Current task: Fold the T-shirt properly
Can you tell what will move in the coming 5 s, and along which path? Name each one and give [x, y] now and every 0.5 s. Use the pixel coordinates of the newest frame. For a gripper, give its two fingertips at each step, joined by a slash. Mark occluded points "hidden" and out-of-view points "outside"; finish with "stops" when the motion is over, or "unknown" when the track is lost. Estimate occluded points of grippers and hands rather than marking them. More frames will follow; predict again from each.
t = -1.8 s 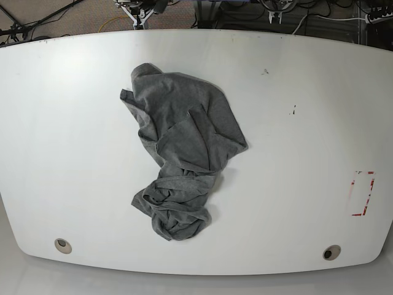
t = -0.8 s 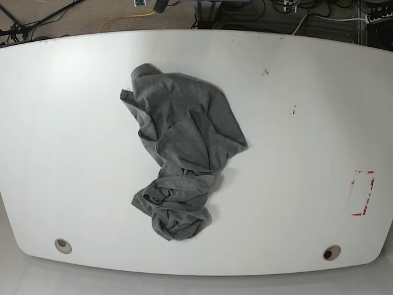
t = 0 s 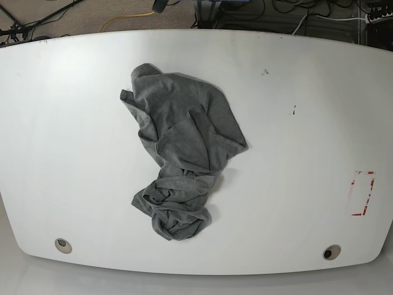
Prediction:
gray T-shirt: [182, 149] [182, 149] [182, 149] [182, 149] [182, 149] [182, 149] [182, 149] [182, 148] [181, 147] [185, 149] [190, 152]
robot's left gripper: outside [332, 20]/[307, 15] [321, 32]/[296, 27] [319, 33]/[293, 30] [319, 45]/[294, 42] [320, 51]/[295, 48] [320, 64]/[294, 61] [274, 96]/[250, 91] [234, 100]/[212, 89] [214, 112]/[198, 106] [231, 119]/[230, 119]
robot's right gripper: outside [124, 12]/[115, 12] [115, 66]/[105, 66] [120, 127]/[110, 129] [138, 177]/[116, 179] [156, 196]/[138, 194] [166, 198]/[159, 196] [153, 211]/[152, 211] [150, 215]/[149, 215] [150, 216]/[149, 216] [146, 219]/[146, 219]

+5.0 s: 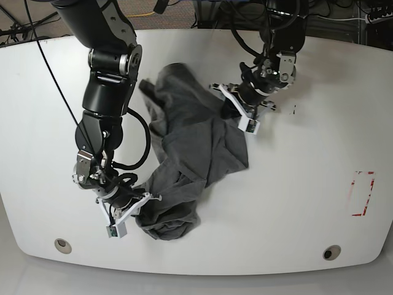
gray T-shirt: [190, 152] [222, 173] [254, 217] [270, 253] [239, 233] [211, 185] [209, 158] [215, 133] [217, 129] [218, 129] [219, 132]
robot's left gripper: [231, 119]/[230, 119] [307, 172]/[306, 171] [365, 239]/[363, 239] outside [350, 229]/[349, 228] [314, 148]/[313, 147] [307, 99]/[306, 98] [311, 56]/[310, 55] [321, 72]/[303, 61] [342, 114]/[320, 106] [330, 110]/[310, 98]
robot's right gripper: [146, 219]/[146, 219] [136, 266]/[136, 266] outside outside [100, 293]/[99, 293] [99, 192]/[99, 192] [99, 126]/[98, 126] [105, 96]/[104, 97] [106, 106]/[84, 106] [99, 151]/[81, 146] [112, 166]/[94, 160]

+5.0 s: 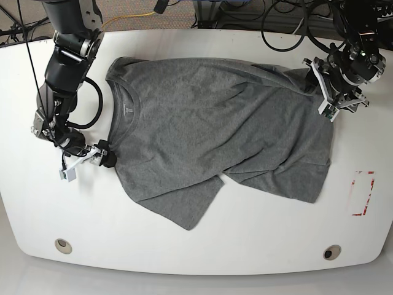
gray T-shirt: [219, 132] [220, 133] [220, 133] [220, 133] [220, 133] [220, 133] [220, 133] [220, 133] [216, 132] [212, 147] [218, 209]
robot's left gripper: [330, 110]/[310, 98] [325, 135]/[305, 121] [308, 125]/[291, 108] [341, 172]/[320, 167] [345, 180]/[326, 182] [347, 172]/[330, 175] [321, 177]/[305, 178] [312, 175]/[306, 175] [322, 175]/[321, 175] [323, 193]/[322, 193] [361, 262]/[360, 262]
robot's right gripper: [112, 166]/[94, 160] [147, 172]/[128, 167] [147, 174]/[128, 169] [142, 170]/[132, 168] [139, 167]/[138, 166] [140, 167]/[138, 166] [140, 167]/[138, 166] [140, 167]/[138, 166] [130, 169]/[130, 169] [110, 185]/[109, 185] [91, 261]/[90, 262]

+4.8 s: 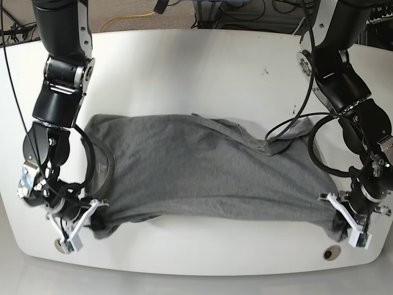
gray T-shirt: [212, 172] [227, 265] [233, 240] [215, 172] [211, 140] [214, 130] [216, 126] [217, 123] [218, 121] stops
robot's left gripper: [339, 234]/[338, 234] outside [387, 265]/[386, 265] [350, 160]/[349, 160] [336, 104]/[335, 104] [341, 86]/[340, 86] [349, 83]/[333, 76] [345, 97]/[325, 88] [345, 97]/[326, 91] [336, 96]/[336, 96] [342, 94]/[341, 94]
robot's right gripper: [100, 227]/[99, 227] outside [62, 263]/[61, 264] [85, 160]/[84, 160] [89, 115]/[88, 115] [93, 98]/[92, 98] [97, 93]/[96, 93] [100, 93]/[100, 93] [104, 94]/[103, 94] stops

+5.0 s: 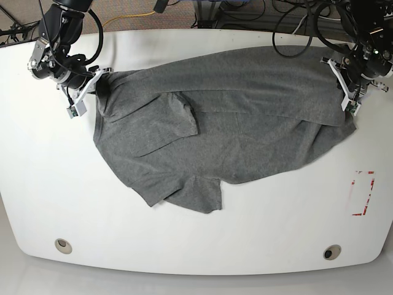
gray T-shirt: [221, 122] [230, 120] [237, 116] [238, 114] [238, 114] [238, 114] [234, 122] [214, 121] [211, 111] [213, 108] [214, 108]
robot's left gripper: [342, 94]/[341, 94] [353, 79]/[352, 78] [357, 54]/[356, 53] [366, 52]/[350, 45] [368, 66]/[349, 58] [352, 55]/[333, 49] [355, 73]/[337, 67] [341, 92]/[324, 81] [349, 91]/[333, 79] [357, 112]/[340, 100] [371, 126]/[352, 116]
robot's right gripper: [106, 96]/[105, 96] [109, 95]/[108, 95] [108, 99]/[107, 99] [109, 98]/[106, 99] [98, 87]/[73, 92] [113, 93]/[95, 98] [111, 91]/[94, 94] [100, 70]/[97, 71] [97, 49]/[89, 50] [89, 58]/[66, 59] [76, 89]/[53, 88]

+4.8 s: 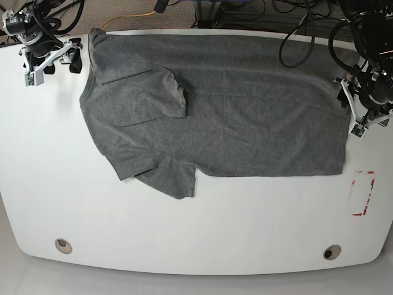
gray T-shirt: [214, 108] [214, 108] [214, 108] [214, 108] [214, 108] [214, 108] [213, 110] [213, 116] [212, 121] [210, 115] [208, 101]
robot's left gripper: [365, 120]/[346, 110] [363, 132]/[344, 123] [355, 147]/[334, 139] [354, 145]/[333, 138] [357, 163]/[337, 163] [360, 165]/[337, 170] [354, 167]/[333, 172] [332, 178]/[331, 178] [340, 187]/[339, 187] [336, 180]/[336, 179] [341, 142]/[340, 141]
robot's right gripper: [76, 74]/[54, 74] [84, 117]/[61, 118] [112, 160]/[92, 162] [128, 167]/[108, 166] [127, 167]/[119, 167] [123, 165]/[123, 165] [124, 165]/[124, 165] [120, 170]/[120, 170] [109, 184]/[108, 184] [96, 163]/[96, 163] [100, 132]/[99, 132]

